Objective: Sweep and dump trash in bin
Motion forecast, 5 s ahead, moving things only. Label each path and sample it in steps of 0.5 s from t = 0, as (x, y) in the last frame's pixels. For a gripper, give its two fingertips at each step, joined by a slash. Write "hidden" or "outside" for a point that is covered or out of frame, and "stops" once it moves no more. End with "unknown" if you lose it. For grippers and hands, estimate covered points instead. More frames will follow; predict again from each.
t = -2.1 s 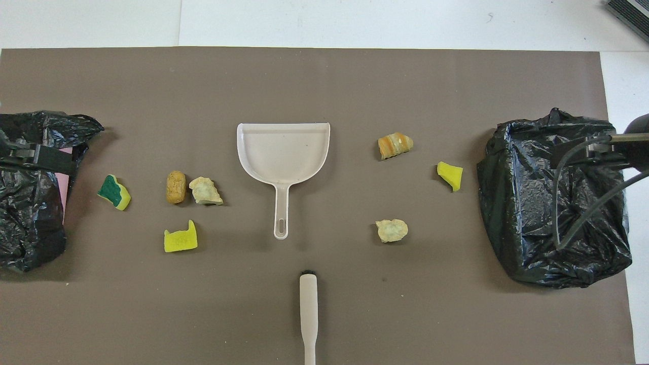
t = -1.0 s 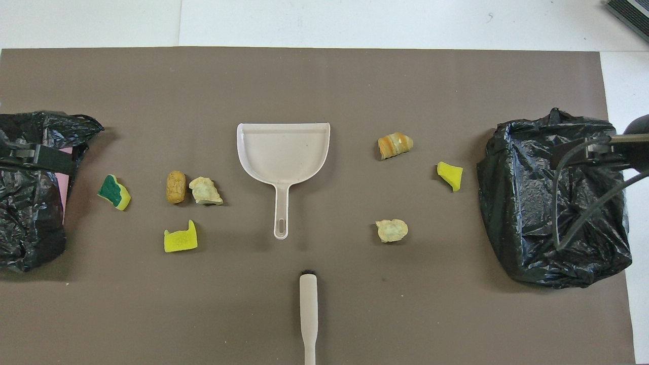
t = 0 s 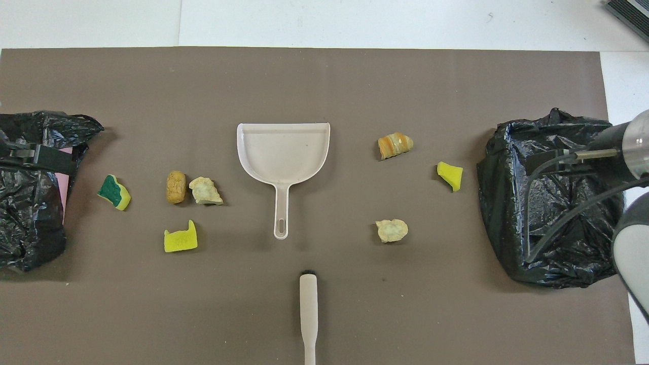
beige dustpan: (283, 162) (283, 162) (283, 162) (283, 162) (283, 162) (283, 162) (283, 162) (281, 160) (286, 142) (297, 125) (303, 135)
robot's left gripper: (70, 168)/(15, 165) (70, 168)/(15, 165) (115, 194)/(62, 186) (172, 257)/(127, 244) (199, 288)/(158, 275) (250, 301)/(211, 293) (290, 317)/(251, 312) (317, 346)/(278, 341) (328, 361)/(290, 355) (337, 358)/(304, 353) (328, 360)/(305, 357)
robot's right gripper: (588, 166)/(531, 168) (529, 158)/(474, 160) (436, 142)/(385, 139) (349, 160)/(303, 159) (318, 169)/(276, 169) (299, 187)/(260, 189) (300, 203)/(263, 207) (291, 203)/(274, 205) (294, 190)/(281, 191) (329, 164)/(316, 170) (354, 155)/(346, 166)

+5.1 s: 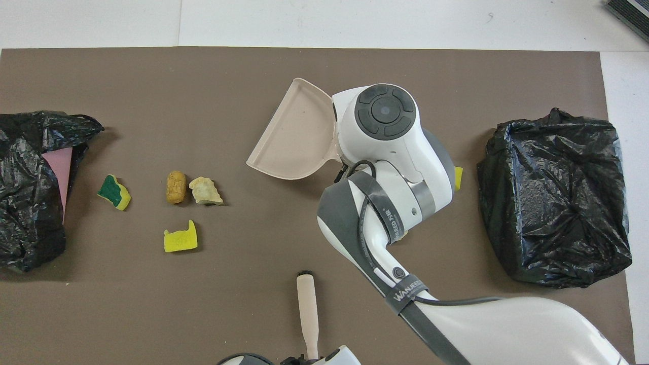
beige dustpan: (304, 139) (303, 152) (308, 172) (309, 186) (305, 192) (302, 199) (301, 205) stops
beige hand brush: (308, 326) (300, 321) (253, 291) (187, 257) (123, 233) (69, 220) (90, 235) (136, 238) (196, 239) (250, 241) (268, 239)
green and yellow sponge piece: (115, 192) (115, 192) (115, 192) (115, 192) (115, 192) (115, 192) (125, 190) (164, 188) (226, 196) (279, 209) (302, 210)
brown nugget: (175, 187) (175, 187) (175, 187) (175, 187) (175, 187) (175, 187) (175, 187) (191, 187) (245, 188) (295, 188) (305, 185)
pale striped pastry piece: (205, 191) (205, 191) (205, 191) (205, 191) (205, 191) (205, 191) (205, 191) (218, 188) (257, 181) (284, 173) (284, 173)
notched yellow sponge piece: (180, 238) (180, 238) (180, 238) (180, 238) (180, 238) (180, 238) (180, 238) (188, 239) (217, 251) (246, 270) hidden
robot's left gripper: (324, 361)/(304, 358) (307, 351)/(296, 352) (267, 312)/(254, 315) (203, 277)/(191, 280) (135, 248)/(123, 251) (81, 243)/(69, 247) (97, 263)/(85, 265) (141, 259)/(130, 259) (200, 259)/(189, 258) (259, 270)/(249, 267) (277, 260)/(266, 259)
robot's right gripper: (355, 155)/(348, 167) (354, 162)/(350, 174) (359, 167)/(358, 180) (359, 174)/(360, 187) (355, 175)/(356, 188) (349, 184)/(351, 196) (350, 191)/(351, 204) (348, 194)/(348, 206) stops

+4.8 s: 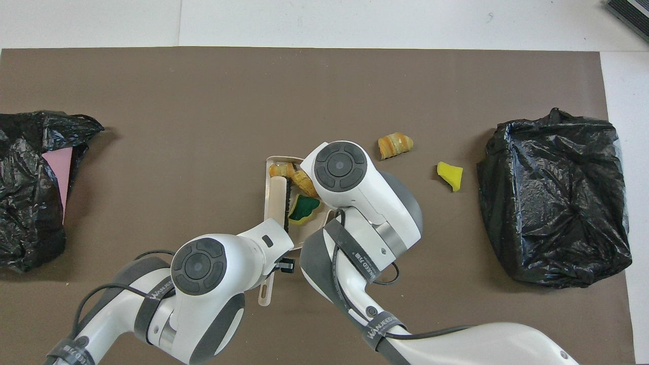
beige hand brush: (274, 236) (255, 246) (240, 260) (233, 273) (235, 286) (243, 308) (248, 307) (241, 274) (254, 259) (272, 251) (260, 256)
notched yellow sponge piece: hidden hidden hidden hidden hidden (250, 274) (247, 261) (240, 235) (258, 213) (282, 194) (280, 196)
robot's left gripper: (279, 260)/(269, 259) (265, 268)/(254, 269) (259, 273)/(250, 280) (266, 301)/(257, 310) (265, 300)/(258, 310) (264, 316)/(256, 327) (283, 329)/(276, 338) (270, 286)/(263, 295) (269, 260)/(260, 266) (282, 272)/(272, 272) (269, 277)/(258, 278)

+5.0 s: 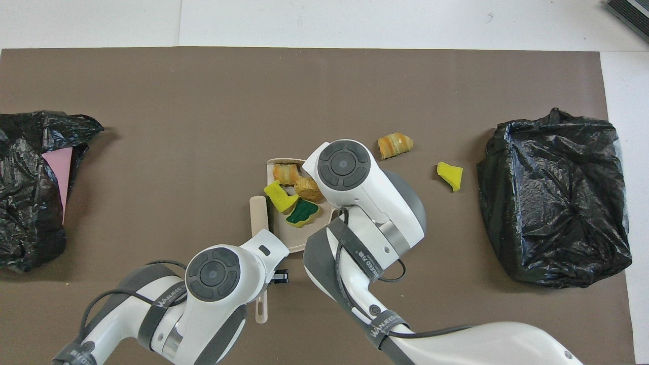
beige dustpan: (304, 207) (322, 191) (371, 177) (462, 173) (558, 181) (593, 191) (594, 207) (596, 202) (599, 206) (624, 212) (630, 205)
beige hand brush: (261, 255) (247, 261) (258, 267) (277, 295) stops
green and yellow sponge piece: (302, 213) (318, 201) (369, 191) (459, 191) (553, 198) (589, 207) (594, 221) (595, 215) (595, 220) (615, 223) (587, 223)
brown nugget: (309, 190) (324, 176) (371, 162) (458, 161) (551, 168) (583, 179) (578, 197) (563, 197) (546, 202) (553, 203) (555, 203)
pale striped pastry piece: (287, 174) (303, 159) (350, 144) (435, 141) (526, 149) (559, 161) (558, 179) (554, 175) (543, 181) stops
notched yellow sponge piece: (280, 197) (292, 189) (340, 177) (427, 175) (521, 185) (555, 197) (555, 214) (552, 219) (545, 227) stops
robot's left gripper: (270, 277)/(259, 278) (256, 283)/(245, 283) (268, 290)/(257, 290) (287, 318)/(276, 319) (293, 314)/(270, 318) (287, 266)/(249, 277) (230, 202)/(190, 214) (148, 169)/(103, 178) (95, 167)/(47, 170) (74, 158)/(21, 159) (74, 158)/(19, 158)
robot's right gripper: (353, 195)/(353, 208) (373, 180)/(374, 193) (433, 160)/(435, 174) (524, 155)/(527, 170) (645, 160)/outside outside outside outside outside outside outside

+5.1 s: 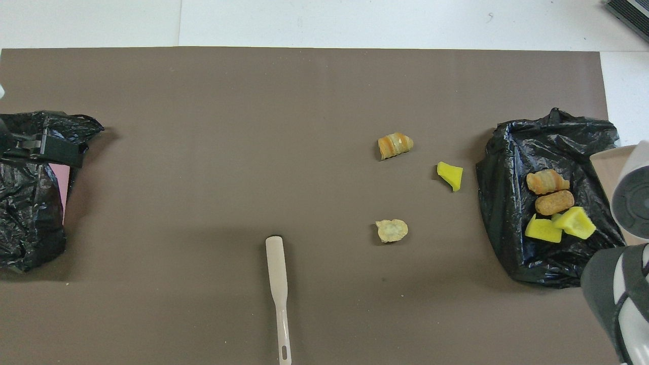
beige dustpan: (630, 203) (631, 201) (579, 177) (487, 137) (396, 120) (330, 120) (289, 131) (281, 142) stops
green and yellow sponge piece: (575, 222) (569, 240) hidden hidden (569, 240) stops
robot's left gripper: (77, 160)/(22, 160) (80, 164)/(24, 162) (75, 165)/(18, 163) (82, 178)/(25, 174) (81, 183)/(25, 179) (78, 186)/(22, 182) (77, 188)/(21, 183) (78, 188)/(21, 184) (78, 188)/(21, 183) (111, 177)/(59, 170) (168, 171)/(120, 161)
robot's right gripper: outside outside outside (560, 155)/(551, 171) (439, 158)/(426, 166) (338, 165)/(325, 167) (298, 171)/(285, 173) (287, 183)/(274, 184) (290, 179)/(270, 179) (310, 195)/(268, 195) (320, 274)/(276, 282)

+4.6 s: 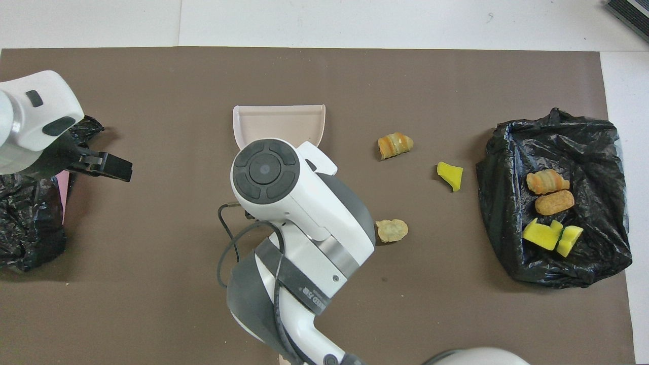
beige dustpan: (279, 144) (279, 144) (279, 144) (279, 144) (283, 143) (286, 141) (271, 125) (236, 108) (222, 121) (237, 161) (256, 203)
beige hand brush: (278, 296) (278, 296) (278, 296) (278, 296) (280, 296) (282, 296) (296, 286) (338, 273) (400, 249) (464, 203) (475, 193)
robot's left gripper: (128, 174)/(77, 166) (182, 170)/(135, 160) (246, 171)/(204, 163) (294, 185)/(256, 181) (295, 192)/(266, 189) (286, 193)/(272, 192) (271, 180)/(258, 178) (203, 165)/(188, 160) (173, 168)/(162, 158) (172, 197)/(166, 184) (193, 241)/(190, 227)
robot's right gripper: (314, 211)/(270, 213) (317, 291)/(273, 298) (314, 323)/(274, 330) (306, 327)/(268, 334) (301, 330)/(274, 335) (292, 334)/(281, 335) (292, 328)/(280, 328) (339, 315)/(327, 313) (404, 283)/(393, 280) (468, 237)/(456, 237) (489, 224)/(477, 224)

